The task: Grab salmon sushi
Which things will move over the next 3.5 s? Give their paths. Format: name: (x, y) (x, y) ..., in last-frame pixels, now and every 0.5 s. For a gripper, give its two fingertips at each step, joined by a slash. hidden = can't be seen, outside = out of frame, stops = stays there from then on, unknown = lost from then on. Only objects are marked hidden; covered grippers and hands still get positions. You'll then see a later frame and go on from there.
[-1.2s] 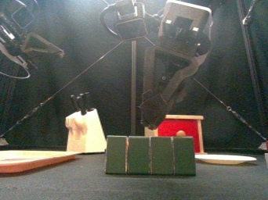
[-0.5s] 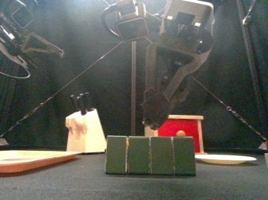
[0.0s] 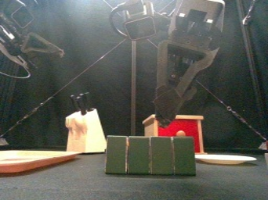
right gripper: (165, 126)/(162, 127) (188, 124)/(182, 126) (241, 126)/(217, 131) (266, 135)/(252, 138) outside outside outside outside

